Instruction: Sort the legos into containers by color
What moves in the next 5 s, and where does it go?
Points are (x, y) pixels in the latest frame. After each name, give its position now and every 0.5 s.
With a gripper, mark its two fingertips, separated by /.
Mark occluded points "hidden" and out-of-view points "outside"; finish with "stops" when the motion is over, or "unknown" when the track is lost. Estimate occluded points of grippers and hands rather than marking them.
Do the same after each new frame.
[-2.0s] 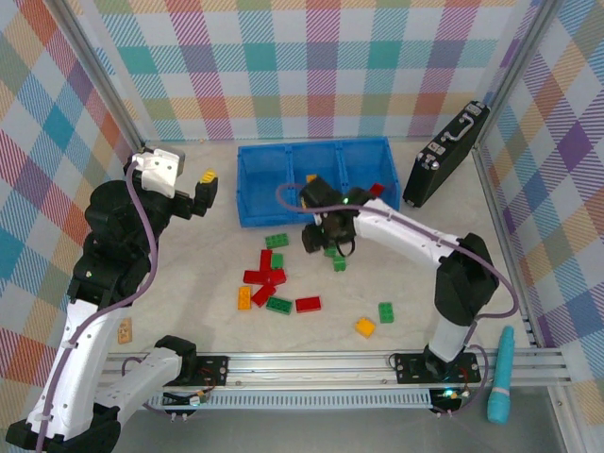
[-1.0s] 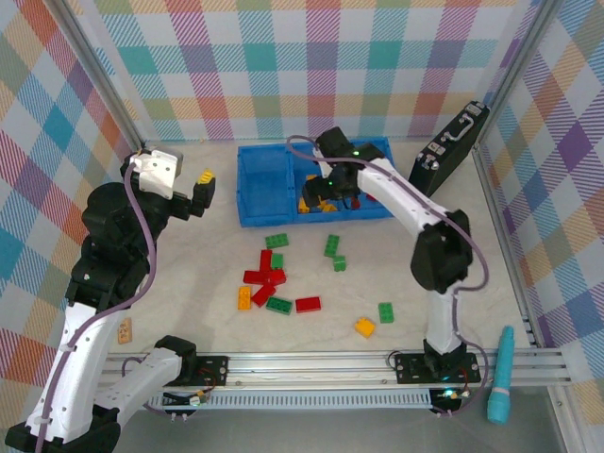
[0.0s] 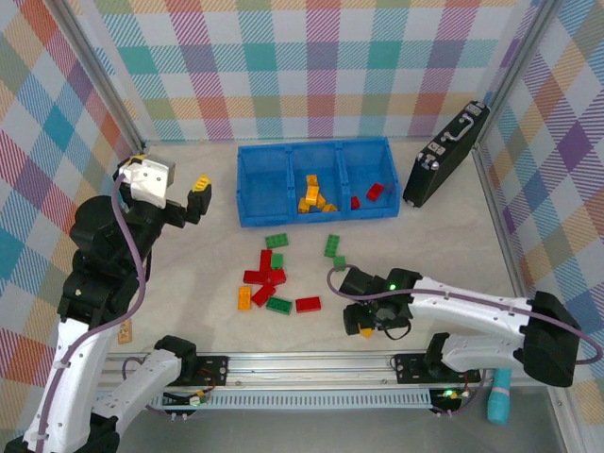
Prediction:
square yellow lego brick: (364, 327) (365, 329) (366, 331) hidden hidden hidden (316, 205) stops
robot's left gripper: (154, 158)/(202, 174) (156, 158)/(204, 174) (158, 157)/(206, 173) (153, 158)/(202, 174) (153, 157)/(202, 173) (156, 157)/(204, 172) (149, 160)/(198, 175) (141, 164)/(193, 180) (150, 164)/(200, 184) (148, 165)/(199, 184) (145, 166)/(196, 186)
robot's right gripper: (354, 326)/(386, 320) (351, 328)/(375, 320) (357, 330)/(369, 326) (313, 235)/(324, 231) (306, 193)/(315, 189) (307, 192)/(323, 186) (285, 226)/(305, 219) (236, 290)/(255, 284) (234, 296)/(252, 290) (232, 297)/(249, 290) (232, 304)/(249, 297)

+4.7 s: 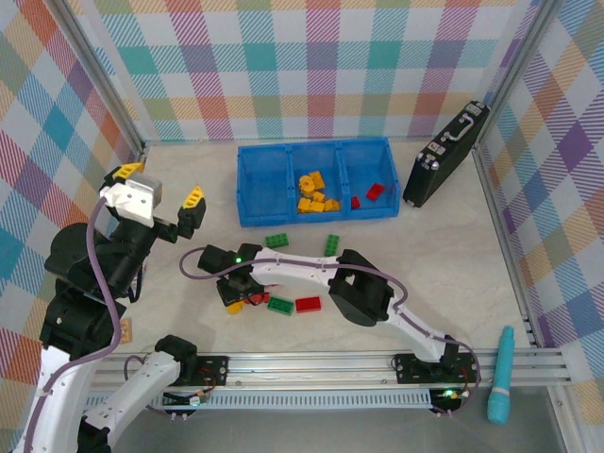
long yellow lego brick: (233, 303) hidden hidden hidden hidden (312, 193) stops
long red lego brick: (258, 298) (261, 303) (264, 308) (267, 313) stops
long green lego brick: (280, 306) (284, 308) (288, 310) stops
robot's right gripper: (231, 298)/(247, 290) (234, 309)/(251, 301) (241, 311)/(250, 307) (259, 256)/(268, 253) (310, 186)/(318, 184) (299, 186)/(318, 179) (318, 213)/(348, 206) (333, 258)/(363, 256) (328, 268)/(352, 265) (330, 263)/(341, 261) (285, 187)/(295, 184)

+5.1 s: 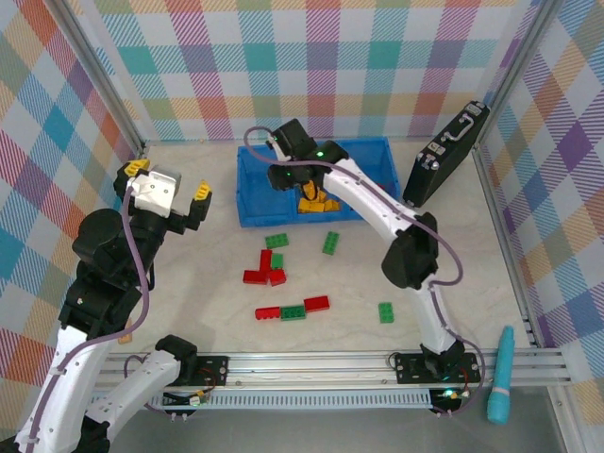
medium green lego brick: (386, 312) (386, 312) (386, 312) (386, 312) hidden hidden hidden hidden (365, 284) hidden hidden
robot's left gripper: (153, 162)/(203, 180) (148, 160)/(199, 177) (147, 161)/(198, 177) (147, 161)/(198, 177) (150, 161)/(201, 177) (155, 159)/(205, 175) (159, 158)/(208, 174) (166, 157)/(213, 173) (168, 157)/(215, 173) (167, 156)/(214, 173) (163, 157)/(211, 173)
robot's right gripper: (275, 180)/(285, 176) (260, 197)/(267, 191) (254, 207)/(267, 196) (296, 202)/(318, 190) (380, 303)/(406, 308) (376, 313)/(402, 319) (375, 311)/(397, 315) (377, 309)/(391, 311) (361, 283)/(372, 283) (305, 211)/(315, 208) (270, 191)/(278, 187)

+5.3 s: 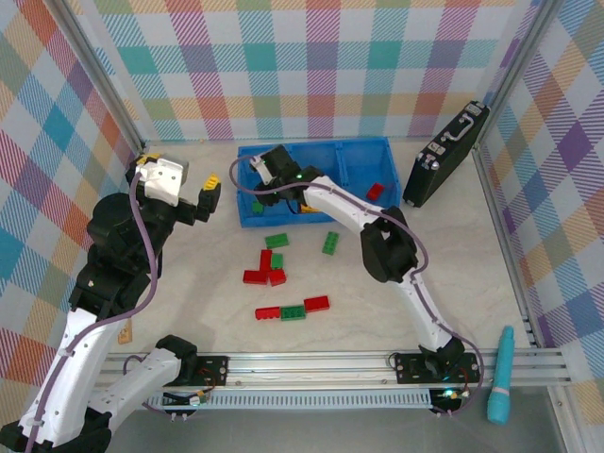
robot's left gripper: (163, 157)/(211, 174) (169, 155)/(215, 173) (165, 156)/(212, 173) (155, 159)/(205, 176) (149, 164)/(200, 181) (150, 165)/(201, 182) (151, 165)/(201, 181) (153, 164)/(203, 181) (153, 163)/(203, 180) (159, 160)/(207, 177) (160, 159)/(208, 175)
robot's right gripper: (260, 194)/(267, 189) (257, 207)/(271, 197) (302, 212)/(324, 204) (331, 253)/(360, 254) (312, 238)/(336, 242) (314, 233)/(334, 237) (327, 241)/(346, 244) (337, 240)/(345, 242) (321, 223)/(329, 221) (270, 185)/(277, 181) (262, 197)/(271, 190)

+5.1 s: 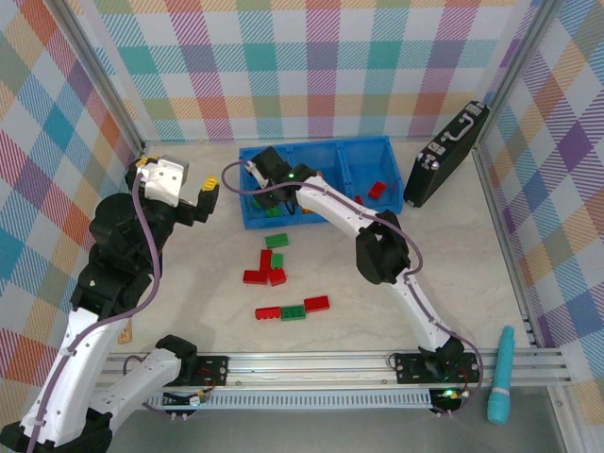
long red lego brick: (316, 303) (316, 303) (316, 303) (316, 303) (316, 303) (322, 285) (365, 210) hidden (368, 193) stops
robot's left gripper: (160, 159)/(208, 175) (161, 159)/(209, 175) (164, 159)/(210, 175) (164, 159)/(210, 175) (164, 159)/(209, 174) (163, 159)/(209, 173) (168, 158)/(213, 173) (174, 159)/(218, 173) stops
robot's right gripper: (262, 198)/(272, 191) (290, 229)/(305, 206) (331, 302)/(328, 267) (318, 314)/(311, 283) (316, 312)/(311, 291) (318, 304)/(316, 294) (367, 216)/(373, 208) (371, 173)/(379, 168) (360, 184)/(382, 175) (320, 267)/(324, 233) (305, 332)/(299, 299)

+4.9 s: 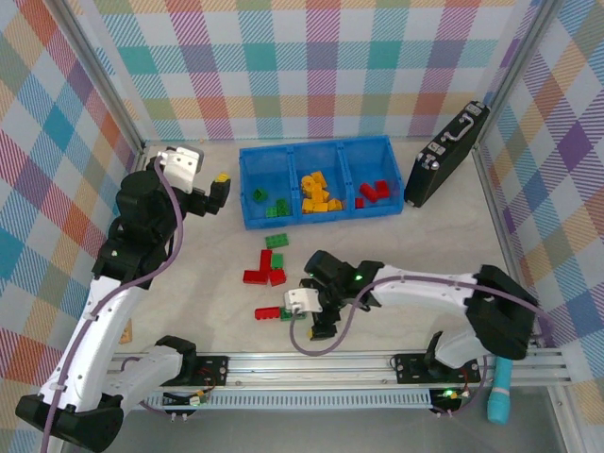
long green lego brick: (293, 312) (286, 277) (280, 243) (274, 208) hidden (272, 199) (273, 200) (273, 200) (273, 200) (273, 200) hidden
robot's left gripper: (178, 159)/(220, 173) (173, 158)/(217, 173) (173, 158)/(217, 173) (170, 159)/(214, 174) (169, 160)/(214, 174) (167, 160)/(212, 174) (162, 160)/(209, 174) (156, 162)/(204, 177) stops
robot's right gripper: (309, 331)/(303, 298) (293, 333)/(289, 306) (294, 318)/(293, 308) (274, 210)/(276, 200) (270, 200)/(273, 189) (272, 204)/(278, 186) (274, 219)/(293, 210) (271, 257)/(295, 258) (269, 262)/(288, 264) (274, 262)/(284, 263) (270, 219)/(280, 217)

